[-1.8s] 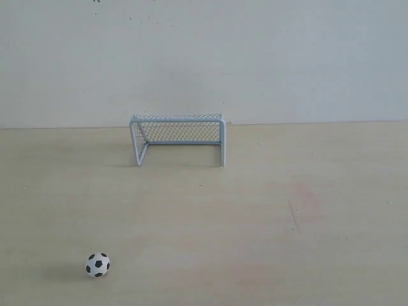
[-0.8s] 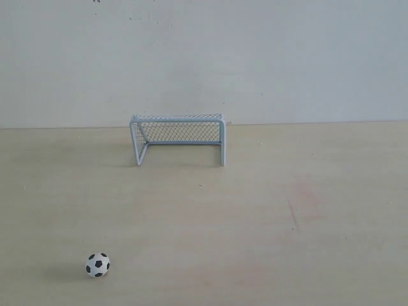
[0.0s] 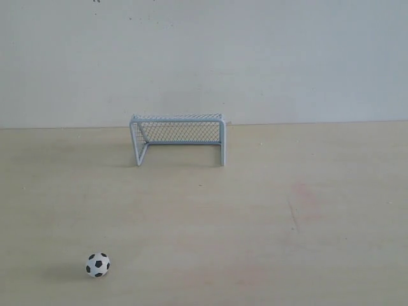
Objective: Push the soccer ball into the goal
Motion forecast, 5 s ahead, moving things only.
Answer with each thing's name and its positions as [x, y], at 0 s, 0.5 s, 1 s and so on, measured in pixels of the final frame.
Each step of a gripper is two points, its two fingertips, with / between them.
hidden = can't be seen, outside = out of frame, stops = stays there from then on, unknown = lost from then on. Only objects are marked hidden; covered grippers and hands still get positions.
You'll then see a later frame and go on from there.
black and white soccer ball: [98, 265] [98, 265] [98, 265] [98, 265] [98, 265] [98, 265] [98, 265] [98, 265] [98, 265] [127, 233] [191, 170]
robot's left gripper: outside outside outside outside [43, 237]/[42, 240] [65, 254]/[63, 257] [79, 285]/[77, 288] [72, 293]/[70, 296] [65, 302]/[62, 305] [64, 303]/[62, 305] [153, 114]/[153, 117]

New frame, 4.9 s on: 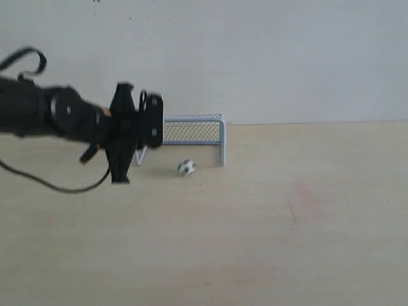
black and white soccer ball: [186, 168] [212, 180] [214, 206] [216, 237] [219, 267] hidden hidden hidden hidden hidden hidden
robot's left gripper: [150, 142]/[150, 144] [53, 189]/[52, 193] outside outside outside outside outside outside outside outside outside

